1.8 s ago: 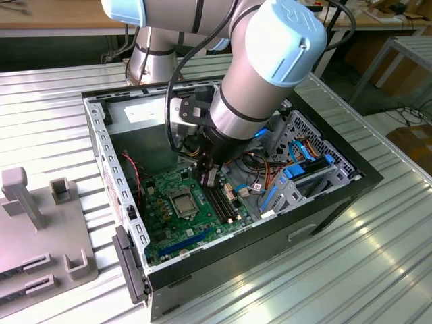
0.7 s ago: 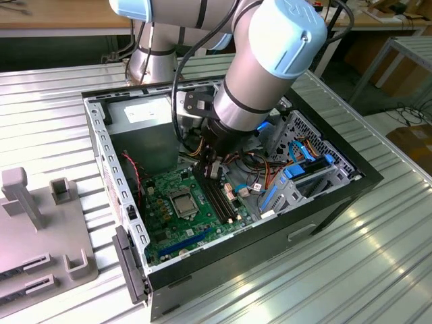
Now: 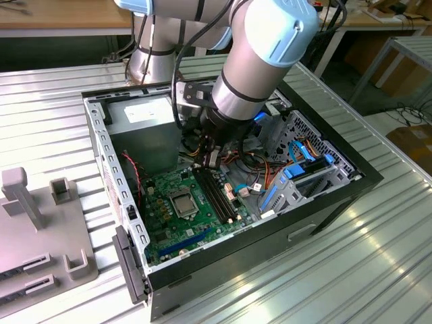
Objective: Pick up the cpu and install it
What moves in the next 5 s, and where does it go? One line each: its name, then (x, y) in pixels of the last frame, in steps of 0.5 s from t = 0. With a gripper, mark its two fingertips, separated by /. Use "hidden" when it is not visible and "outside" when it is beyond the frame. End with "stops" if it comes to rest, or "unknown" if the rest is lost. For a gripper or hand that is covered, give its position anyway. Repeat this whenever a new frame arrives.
gripper: (199, 161)/(199, 162) (199, 161)/(198, 161) (197, 161)/(197, 161) (196, 160)/(195, 160) (193, 161)/(193, 161) (190, 162)/(190, 162) stops

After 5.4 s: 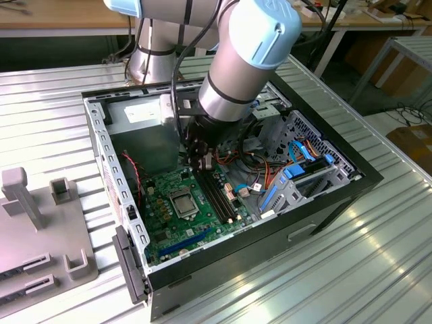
gripper: (188, 164)/(188, 164) (189, 166)/(189, 166) (192, 166)/(192, 166) (190, 166)/(190, 167) (190, 167)/(190, 167) (190, 167)/(190, 168) (191, 170)/(191, 170) (193, 172)/(193, 173) (195, 177)/(195, 177) stops

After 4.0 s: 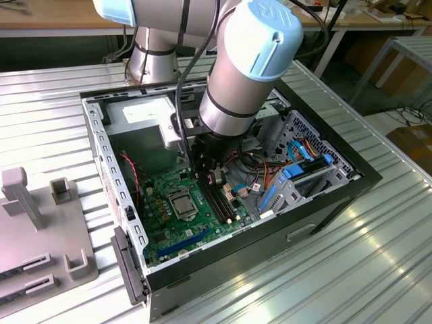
gripper: (195, 177)/(195, 177) (195, 177)/(195, 178) (195, 178)/(196, 178) (196, 179)/(196, 179) (198, 183)/(198, 183) (199, 185)/(199, 185) (200, 188)/(200, 188) (200, 191)/(200, 191) (202, 195)/(202, 195) (203, 198)/(203, 198) (203, 200)/(203, 200)

